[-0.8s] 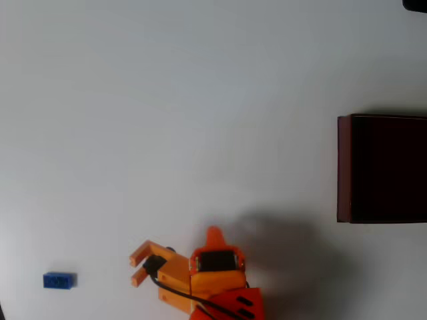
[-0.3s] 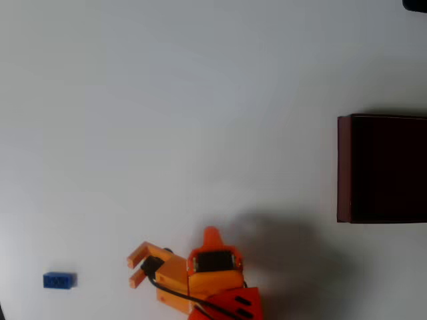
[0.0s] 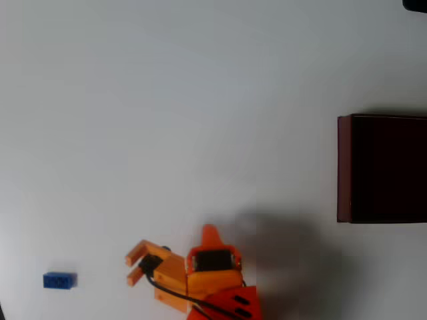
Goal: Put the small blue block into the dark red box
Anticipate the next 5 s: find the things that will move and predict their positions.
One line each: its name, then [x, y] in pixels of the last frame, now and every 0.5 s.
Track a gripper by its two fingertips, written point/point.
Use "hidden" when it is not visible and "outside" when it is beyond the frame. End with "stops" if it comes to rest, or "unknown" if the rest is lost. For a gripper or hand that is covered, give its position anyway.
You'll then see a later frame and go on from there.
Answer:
orange robot gripper: [209, 225]/[209, 233] [151, 256]/[152, 265] [117, 287]/[116, 297] [95, 281]/[94, 296] [73, 275]/[72, 294] [60, 268]/[60, 294] [51, 262]/[55, 293] [53, 261]/[55, 292] [58, 268]/[56, 291] [83, 268]/[81, 285] [144, 254]/[140, 272]

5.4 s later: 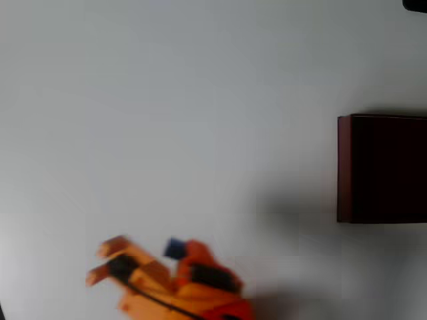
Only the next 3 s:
small blue block: [184, 252] hidden hidden hidden [389, 171] stops
orange robot gripper: [193, 243]/[188, 262] [321, 200]/[312, 203] [366, 184]/[357, 179] [290, 206]/[286, 208] [214, 229]/[214, 236] [171, 244]/[174, 253] [155, 253]/[159, 259]

